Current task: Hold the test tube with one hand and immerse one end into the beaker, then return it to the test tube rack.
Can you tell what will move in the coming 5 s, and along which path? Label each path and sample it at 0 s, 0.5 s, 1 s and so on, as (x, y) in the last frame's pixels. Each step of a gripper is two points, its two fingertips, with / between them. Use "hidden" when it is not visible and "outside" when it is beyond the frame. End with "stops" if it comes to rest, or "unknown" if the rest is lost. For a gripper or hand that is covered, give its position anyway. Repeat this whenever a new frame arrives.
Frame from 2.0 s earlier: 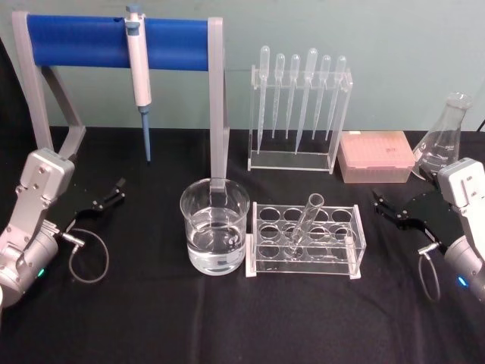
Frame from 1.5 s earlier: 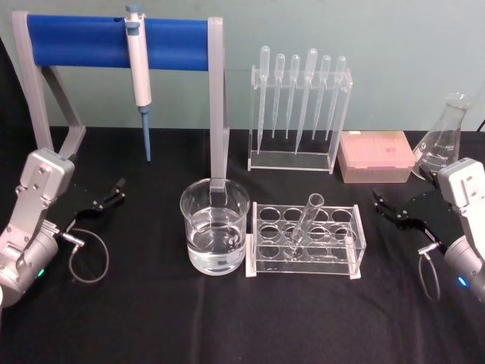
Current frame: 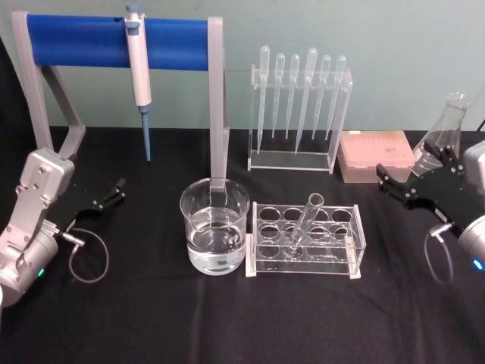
glass test tube: (304, 226) (304, 226) (304, 226) (304, 226) (304, 226) (304, 226) (304, 226) (304, 226) (305, 225) (306, 225) (309, 212)
robot's right gripper: (380, 173)/(425, 148) (364, 188)/(399, 155) (341, 223)/(365, 184) (321, 237)/(337, 193) (311, 239)/(325, 196) (301, 237)/(313, 194) (300, 237)/(313, 194) (301, 234)/(312, 195) (303, 224)/(309, 204) (306, 219)/(309, 209) (307, 211)/(311, 200)

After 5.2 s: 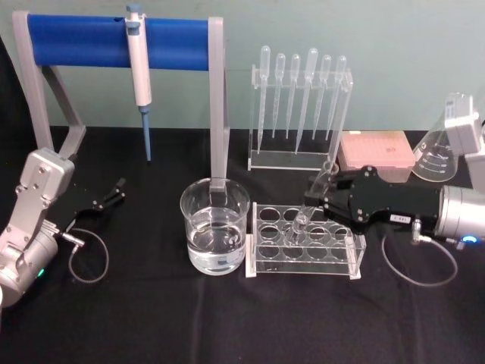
glass test tube: (311, 203) (312, 167) (288, 144) (262, 139) (238, 147) (232, 155) (227, 174) (224, 193) (221, 208) (221, 214) (221, 213)
robot's right gripper: (308, 201)/(311, 190) (318, 157)/(321, 146) (291, 129)/(294, 117) (255, 131)/(257, 120) (234, 142)/(236, 130) (227, 148)/(229, 136) (223, 166)/(225, 155) (218, 190)/(220, 178) (215, 206)/(217, 195) (215, 212)/(217, 201) (215, 210)/(218, 199)

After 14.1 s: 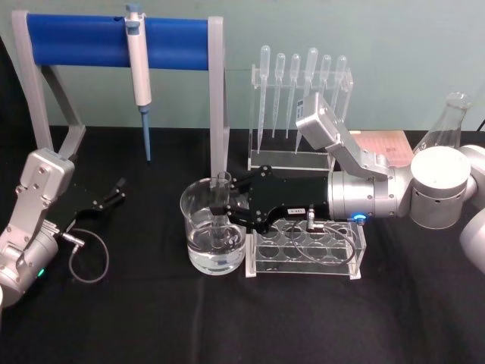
glass test tube: (221, 213) (220, 206) (219, 200) (220, 185) (228, 144) (253, 136) (275, 148) (287, 163) (300, 178) (306, 187) (309, 192)
robot's right gripper: (215, 210)/(217, 199) (215, 210)/(217, 199) (214, 210)/(216, 199) (215, 184)/(217, 172) (218, 139)/(220, 127) (247, 129)/(250, 116) (281, 147)/(285, 134) (295, 163)/(300, 150) (295, 177)/(300, 165) (299, 185)/(304, 173) (304, 190)/(310, 179)

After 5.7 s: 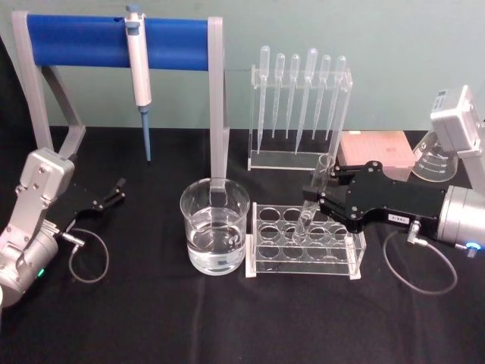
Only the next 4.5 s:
glass test tube: (312, 199) (310, 206) (307, 213) (305, 218) (305, 219) (304, 219) (305, 226) stops
robot's right gripper: (308, 194)/(313, 183) (305, 201)/(310, 190) (303, 207)/(308, 196) (301, 214)/(306, 204) (300, 215)/(305, 205) (299, 215)/(305, 205) (294, 223)/(307, 197) (294, 208)/(319, 164) (310, 172)/(344, 128) (361, 141)/(414, 116)

